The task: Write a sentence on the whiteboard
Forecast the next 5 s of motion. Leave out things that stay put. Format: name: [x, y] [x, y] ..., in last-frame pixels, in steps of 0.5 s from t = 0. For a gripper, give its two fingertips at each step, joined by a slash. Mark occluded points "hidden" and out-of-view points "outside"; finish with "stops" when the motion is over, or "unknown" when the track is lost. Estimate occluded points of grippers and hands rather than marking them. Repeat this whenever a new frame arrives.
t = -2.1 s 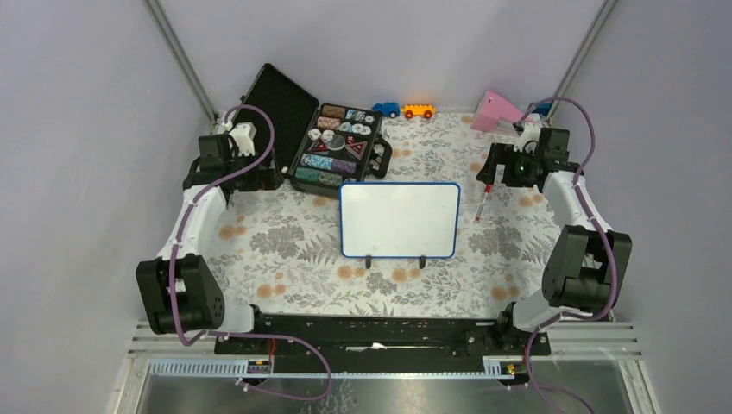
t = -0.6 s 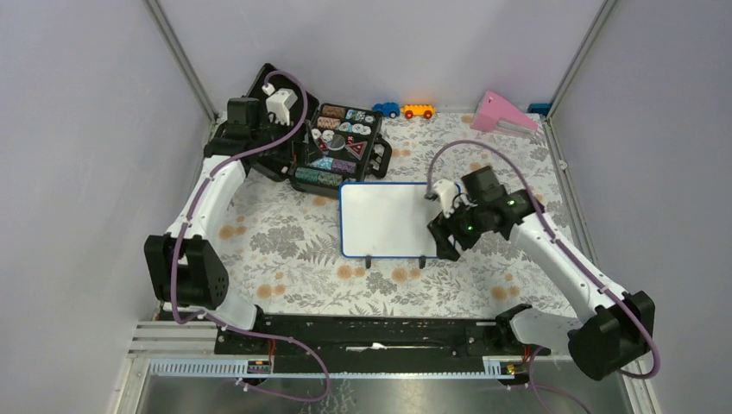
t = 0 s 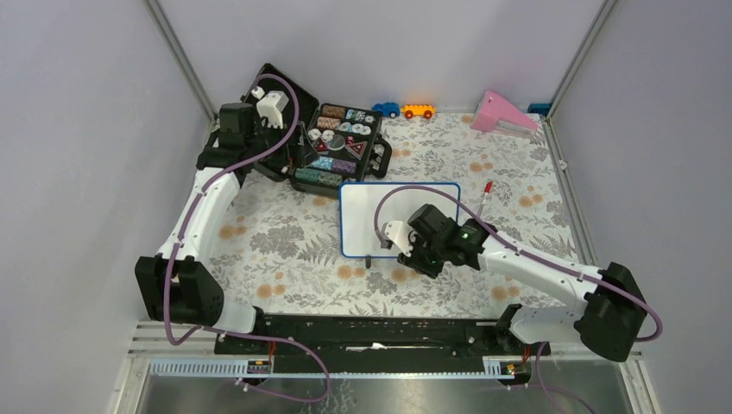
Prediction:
white marker pen: [483, 204] [483, 204] [483, 204] [483, 204] [483, 204] hidden [483, 204] [483, 204] [489, 206] [483, 178] [428, 166]
red marker cap: [488, 186] [488, 186] [488, 186] [488, 186] [488, 186] hidden hidden hidden hidden [477, 157] [410, 145]
robot's left gripper: [290, 150]/[318, 154] [291, 152]/[318, 156] [291, 153]/[318, 156] [293, 155]/[319, 158] [297, 158]/[322, 161] [299, 157]/[324, 158] [292, 149]/[319, 152] [291, 150]/[318, 152] [292, 150]/[318, 153] [294, 142]/[320, 144] [319, 143]/[334, 143]
robot's right gripper: [418, 271]/[420, 263] [416, 264]/[417, 257] [428, 262]/[429, 255] [437, 255]/[440, 243] [432, 244]/[440, 227] [493, 190]/[512, 190] [480, 192]/[498, 194] [478, 202]/[494, 205] [487, 204]/[490, 205] [503, 158]/[504, 159] [415, 168]/[416, 167]

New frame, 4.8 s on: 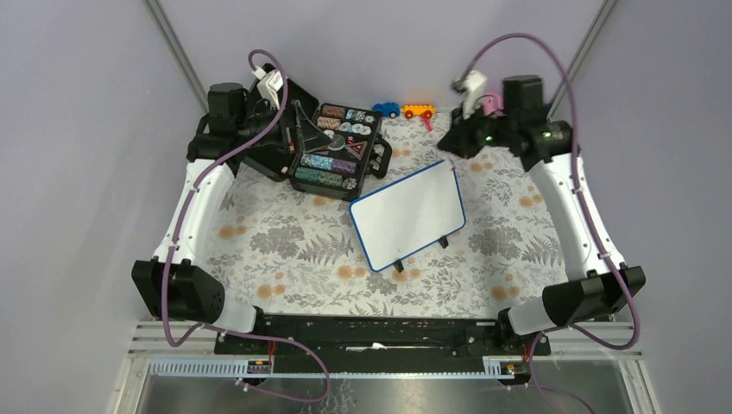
white marker pen: [443, 150] [398, 200] [388, 205] [379, 203] [373, 201] [377, 198] [376, 195] [369, 185] [368, 173] stops
red marker cap: [428, 123] [374, 187] [366, 198] hidden hidden hidden [350, 192] [342, 184] [340, 173] stops
robot's left gripper: [313, 137]/[331, 139] [340, 171]/[350, 169] [358, 189]/[362, 186] [367, 198]/[367, 195] [368, 198]/[368, 196] [367, 198]/[367, 197] [355, 194]/[355, 194] [343, 185]/[343, 186] [344, 175]/[343, 175] stops
robot's right gripper: [439, 145]/[441, 144] [397, 201]/[398, 199] [391, 202]/[392, 200] [389, 202]/[389, 200] [386, 202]/[386, 200] [385, 206]/[392, 180] [385, 197]/[396, 171] [377, 183]/[379, 177] [374, 172]/[371, 172] stops

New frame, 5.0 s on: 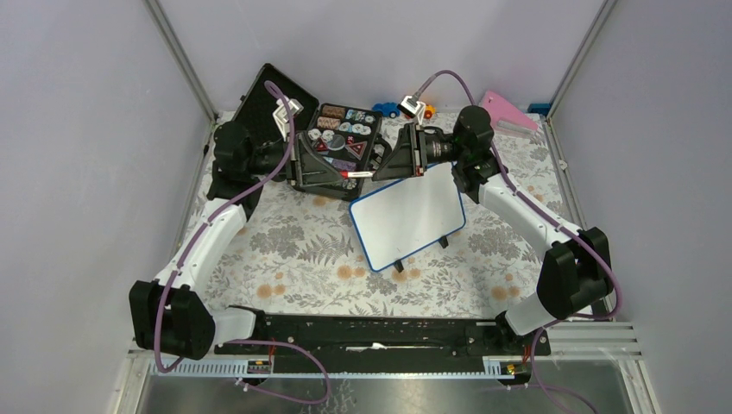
white marker pen: [369, 174] [371, 174] [371, 174] [371, 174] [391, 154] [394, 156] [396, 160] [398, 164] [399, 165] [398, 165] [393, 169]
red marker cap: [341, 175] [342, 175] [342, 175] [342, 175] [321, 171] [304, 203] hidden hidden [287, 248] stops
robot's left gripper: [343, 175]/[343, 176] [344, 176]/[344, 176] [345, 176]/[345, 177] [345, 177]/[345, 177] [324, 173]/[324, 173] [308, 192]/[309, 193] [284, 245]/[286, 246] [281, 246]/[283, 247] [279, 242]/[289, 247] [283, 223]/[301, 232] [289, 187]/[311, 194]
robot's right gripper: [373, 176]/[371, 176] [371, 178]/[371, 178] [369, 177]/[369, 177] [369, 178]/[369, 178] [396, 158]/[396, 158] [403, 159]/[403, 159] [406, 165]/[406, 165] [407, 167]/[407, 167] [407, 168]/[408, 168] [407, 167]/[407, 166] [401, 170]/[402, 169]

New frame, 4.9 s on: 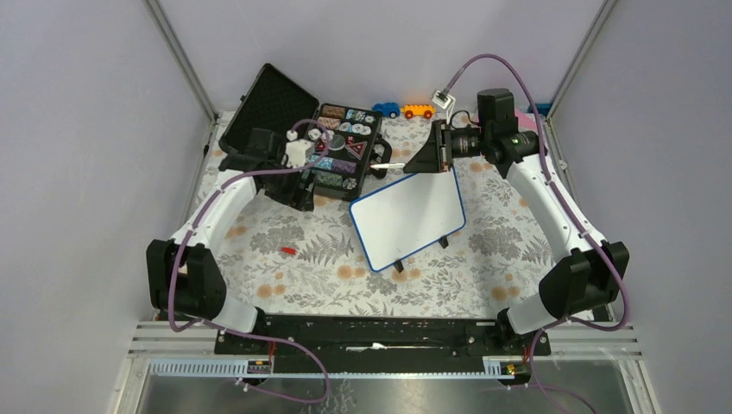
white marker pen: [396, 166] [387, 177] [373, 199] [369, 207] [368, 208] [366, 207] [366, 206] [367, 206] [390, 204] [407, 209] [405, 215]
robot's left gripper: [290, 198]/[312, 207] [291, 170]/[314, 177] [334, 161]/[344, 181] [360, 201]/[364, 216] [364, 216]/[365, 216] [365, 214]/[365, 215] [366, 212]/[366, 213] [367, 213]/[367, 214] [350, 192]/[357, 205] [341, 190]/[353, 200] [344, 199]/[355, 206]
robot's right gripper: [403, 169]/[404, 169] [396, 178]/[397, 177] [380, 203]/[381, 201] [376, 211]/[376, 210] [374, 213]/[375, 208] [369, 209]/[370, 205] [367, 207]/[368, 204] [368, 207]/[368, 206] [393, 196]/[394, 195] [411, 208]/[412, 207] [408, 218]/[408, 217]

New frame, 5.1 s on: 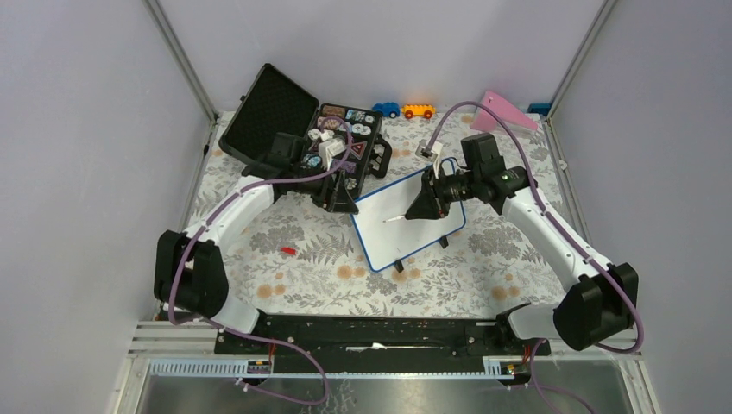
white marker pen: [404, 216] [404, 216] [391, 209] [387, 202] [386, 202] [389, 209] [391, 213] [388, 208] [388, 208] [392, 206] [392, 202]
robot's left gripper: [349, 204]/[358, 210] [361, 203]/[362, 204] stops
robot's right gripper: [405, 215]/[406, 214] [404, 215]/[404, 214] [391, 208]/[392, 207] [387, 202]/[388, 200] [386, 200]/[387, 198] [389, 209]/[390, 207] [391, 213]/[391, 212] [389, 208]/[390, 206] [388, 208]/[388, 206] [394, 205]/[394, 203] [393, 199]/[394, 197]

